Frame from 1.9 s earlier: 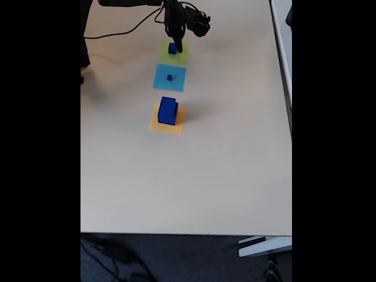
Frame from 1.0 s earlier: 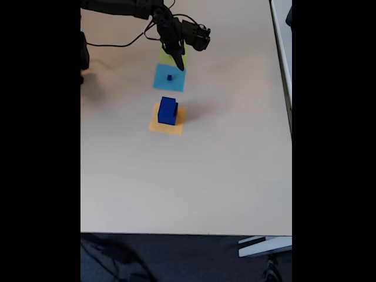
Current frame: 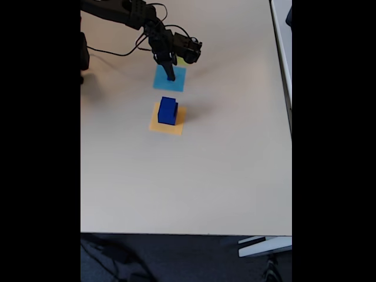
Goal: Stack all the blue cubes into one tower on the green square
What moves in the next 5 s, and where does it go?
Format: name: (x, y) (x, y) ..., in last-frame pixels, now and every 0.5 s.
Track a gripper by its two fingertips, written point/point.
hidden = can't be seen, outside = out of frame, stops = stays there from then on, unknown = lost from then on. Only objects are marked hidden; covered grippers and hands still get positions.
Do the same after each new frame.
tiny blue cube: (170, 78) (170, 78) (170, 78) (170, 77) (170, 75) (170, 75) (172, 73) (177, 58) (177, 46) (175, 43) (172, 43)
gripper: (178, 67)/(175, 81) (176, 69)/(174, 82) (173, 73)/(171, 86) (173, 74)/(172, 82) (173, 74)/(172, 77) (173, 74)/(172, 76) (173, 74)/(173, 75) (182, 59)/(182, 61) (178, 45)/(178, 47) (178, 42)/(177, 44) (173, 43)/(173, 44)

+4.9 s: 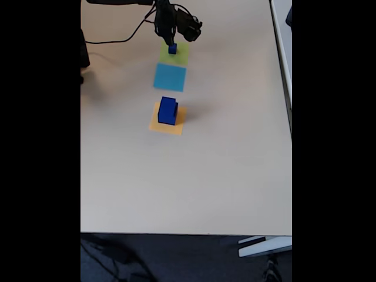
gripper: (173, 43)/(173, 44) (175, 41)/(175, 43) (176, 42)/(175, 43) (176, 44)/(175, 45) (176, 44)/(175, 46) (176, 44)/(175, 46) (176, 44)/(175, 47) (176, 44)/(175, 48) (189, 35)/(189, 43) (205, 50)/(206, 71) (196, 76)/(195, 98)

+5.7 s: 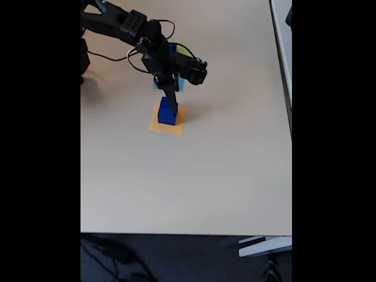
medium-large blue cube: (167, 106) (165, 105) (165, 105) (165, 105) (165, 105) (166, 102) (169, 96) (173, 82) (175, 73) (172, 71) (169, 72)
gripper: (179, 92)/(177, 112) (178, 93)/(177, 108) (176, 97)/(175, 114) (174, 98)/(172, 119) (169, 99)/(166, 117) (169, 99)/(168, 109) (171, 96)/(170, 104) (179, 74)/(178, 82) (178, 70)/(177, 78) (176, 67)/(174, 75) (172, 69)/(170, 77)

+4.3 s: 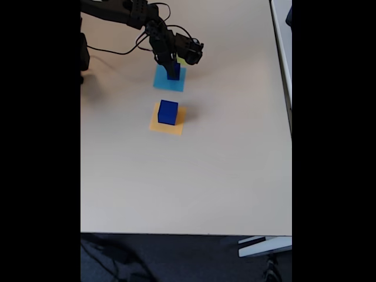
gripper: (178, 68)/(176, 76) (172, 69)/(170, 77) (173, 69)/(171, 77) (177, 68)/(175, 81) (194, 55)/(195, 73) (200, 30)/(198, 48) (186, 33)/(182, 49) (183, 36)/(179, 51) (179, 40)/(176, 53) (177, 42)/(174, 53) (177, 42)/(174, 51)

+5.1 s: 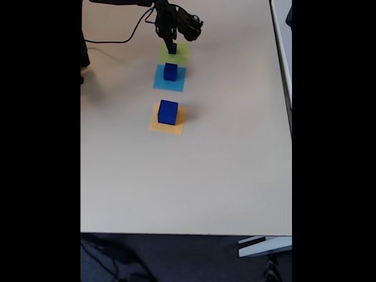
tiny blue cube: (173, 45) (173, 45) (173, 45) (173, 45) (173, 45) (173, 45) (173, 45) (173, 45) (177, 45) (186, 54) (186, 77)
gripper: (177, 42)/(174, 51) (179, 42)/(177, 50) (177, 43)/(175, 51) (177, 44)/(174, 52) (177, 43)/(175, 50) (177, 43)/(175, 47) (176, 43)/(176, 45) (176, 44)/(175, 45) (180, 46)/(180, 48) (189, 48)/(189, 50) (187, 75)/(187, 76)

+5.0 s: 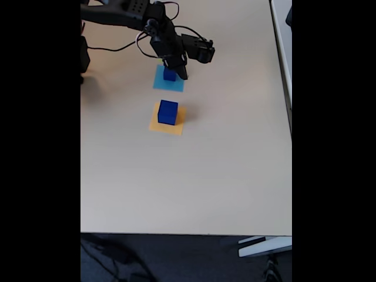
tiny blue cube: (186, 77) (175, 93) (173, 98) (170, 102) (170, 103) (169, 104) (169, 104) (168, 106) (168, 107) (169, 107) (171, 107)
gripper: (187, 75)/(187, 76) (177, 92)/(177, 93) (172, 100)/(172, 102) (172, 102)/(172, 104) (173, 103)/(172, 104) (172, 103)/(171, 104) (171, 103)/(170, 105) (170, 105)/(170, 107) (170, 106)/(169, 110) (171, 105)/(169, 113) (194, 80)/(192, 89)

